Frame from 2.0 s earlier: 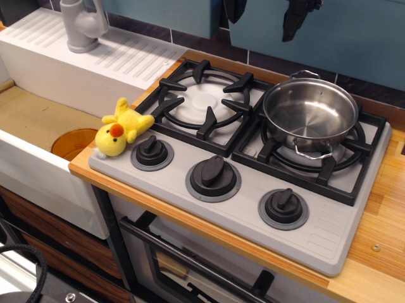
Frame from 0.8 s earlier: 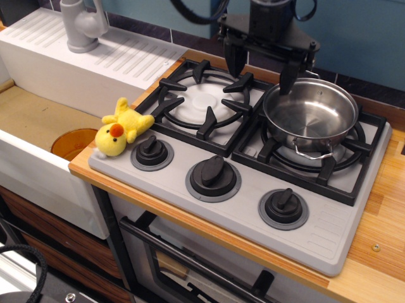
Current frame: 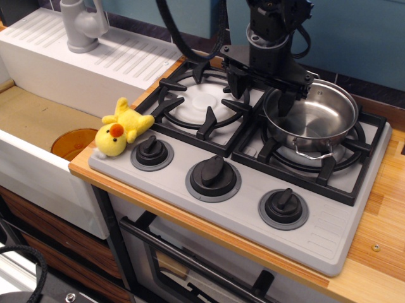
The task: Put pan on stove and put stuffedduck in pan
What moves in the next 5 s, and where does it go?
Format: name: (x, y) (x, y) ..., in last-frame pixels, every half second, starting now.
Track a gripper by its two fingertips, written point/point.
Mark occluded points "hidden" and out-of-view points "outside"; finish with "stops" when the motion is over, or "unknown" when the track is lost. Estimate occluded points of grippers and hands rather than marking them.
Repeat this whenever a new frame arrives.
silver metal pan: (310, 116) (310, 116) (311, 116) (303, 109) (295, 85) (254, 61) (215, 40) (213, 55) (211, 70) (209, 83) (209, 83)
black robot gripper: (237, 98)/(282, 116) (247, 105)/(280, 118) (257, 104)/(275, 111) (256, 92)/(267, 97) (247, 64)/(259, 69) (208, 40)/(219, 45) (173, 20)/(184, 26) (169, 32)/(184, 41) (164, 44)/(184, 55) (159, 51)/(184, 66) (154, 40)/(186, 60)

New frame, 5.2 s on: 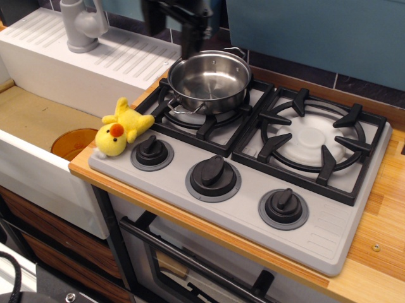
yellow stuffed duck: (121, 128) (121, 128) (121, 128) (121, 128) (121, 128) (121, 128) (121, 128) (119, 126) (114, 115) (107, 89) (117, 45)
black robot gripper: (153, 36)/(187, 58) (137, 38)/(171, 61) (117, 49)/(153, 75) (103, 68)/(141, 94) (92, 91)/(132, 117) (82, 114)/(123, 141) (78, 133)/(120, 159) (88, 132)/(122, 153) (92, 122)/(120, 140) (85, 95)/(111, 112) (94, 51)/(121, 69)

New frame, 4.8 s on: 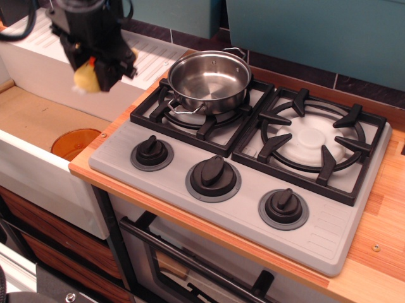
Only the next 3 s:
yellow stuffed duck: (101, 66) (143, 36) (186, 21) (196, 25) (209, 78) (204, 77) (202, 77)
black robot gripper: (78, 73)/(105, 91) (120, 43)/(147, 60) (163, 28)/(190, 44) (172, 33)/(202, 50) (170, 31)/(210, 54) (184, 27)/(226, 50) (196, 20)/(240, 44)

